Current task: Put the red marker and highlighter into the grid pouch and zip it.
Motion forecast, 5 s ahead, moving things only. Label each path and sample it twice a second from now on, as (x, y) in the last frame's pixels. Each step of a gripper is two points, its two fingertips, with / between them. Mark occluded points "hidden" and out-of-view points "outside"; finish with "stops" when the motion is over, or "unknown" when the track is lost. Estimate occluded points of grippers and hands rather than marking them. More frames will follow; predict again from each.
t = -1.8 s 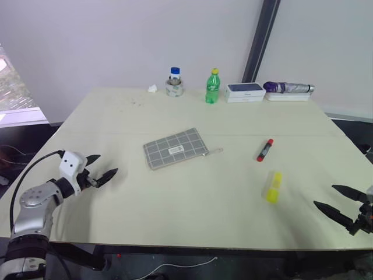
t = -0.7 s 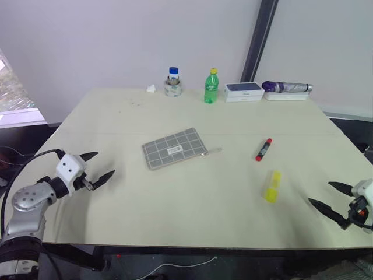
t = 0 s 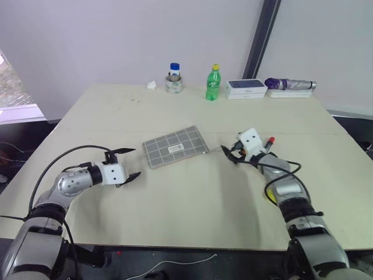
gray grid pouch: (175, 149) (175, 149) (175, 149) (171, 147) (175, 143) (182, 138) (187, 136) (189, 137) (191, 139) (200, 149) (204, 151)
left gripper: (136, 149)/(141, 172) (144, 145)/(147, 167) (148, 145)/(149, 167) (153, 154)/(152, 163) (156, 152)/(156, 156) (157, 146)/(159, 150) (161, 145)/(163, 148) (167, 150)/(168, 154) (172, 155)/(173, 159) (180, 155)/(181, 158) (182, 152)/(183, 155)
right gripper: (220, 145)/(238, 134) (209, 151)/(224, 139) (202, 152)/(214, 142) (198, 153)/(204, 147) (203, 153)/(212, 145) (209, 154)/(225, 140) (208, 151)/(225, 138) (201, 151)/(213, 142) (195, 150)/(201, 145) (181, 158)/(184, 155) (171, 168)/(176, 159)

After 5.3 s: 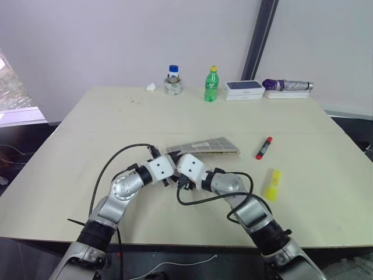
gray grid pouch: (203, 148) (198, 142) (194, 146) (195, 148) (195, 148) (194, 148) (197, 151) (202, 154) (206, 158) (208, 164) (208, 162)
yellow highlighter: (273, 187) (273, 187) (273, 187) (273, 187) (272, 185) (273, 180) (264, 166) (242, 168) (223, 170) (214, 171) (214, 171)
left gripper: (181, 150)/(183, 154) (176, 148)/(178, 151) (172, 150)/(174, 154) (173, 152)/(174, 155) (173, 152)/(175, 155) (172, 152)/(174, 155) (177, 154)/(178, 158) (182, 158)/(183, 162) (187, 161)/(187, 166) (187, 163)/(187, 168) (186, 159)/(186, 163)
right gripper: (167, 173)/(176, 158) (205, 185)/(220, 166) (256, 179)/(282, 173) (258, 188)/(286, 186) (258, 187)/(280, 184) (272, 184)/(279, 183) (263, 172)/(269, 169) (242, 174)/(247, 169) (223, 175)/(228, 169) (214, 174)/(217, 167) (214, 194)/(220, 166)

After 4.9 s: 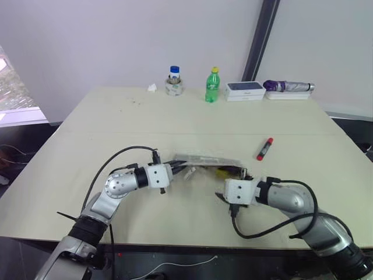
gray grid pouch: (209, 163) (201, 158) (187, 152) (189, 151) (190, 151) (192, 152) (195, 151) (203, 154) (216, 163) (216, 164) (218, 165)
red and black marker: (265, 150) (265, 150) (265, 150) (265, 150) (265, 150) (261, 146) (237, 149) (224, 168) (218, 170) (219, 168) (219, 166)
left gripper: (187, 161)/(188, 165) (179, 153)/(180, 157) (167, 151)/(168, 155) (169, 151)/(170, 155) (171, 150)/(172, 155) (173, 151)/(174, 155) (175, 150)/(177, 154) (184, 152)/(184, 156) (197, 166)/(196, 170) (194, 162)/(194, 166) (195, 161)/(195, 166)
right gripper: (215, 193)/(219, 167) (222, 192)/(236, 167) (261, 175)/(288, 171) (258, 159)/(279, 153) (256, 147)/(272, 145) (258, 149)/(264, 148) (242, 159)/(247, 154) (228, 175)/(232, 168) (218, 175)/(221, 167) (224, 186)/(225, 165) (215, 193)/(224, 172)

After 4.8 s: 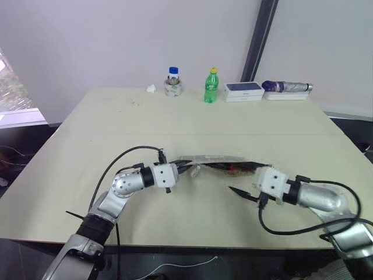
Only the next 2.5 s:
gray grid pouch: (216, 164) (223, 167) (223, 166) (219, 166) (214, 165) (207, 169)
left gripper: (192, 160)/(193, 165) (199, 162)/(199, 166) (200, 163)/(200, 167) (196, 166)/(195, 170) (191, 169)/(190, 173) (182, 170)/(184, 181)
right gripper: (228, 186)/(234, 163) (196, 203)/(207, 185) (190, 178)/(207, 167) (215, 179)/(226, 172) (241, 180)/(245, 176) (245, 186)/(250, 180)

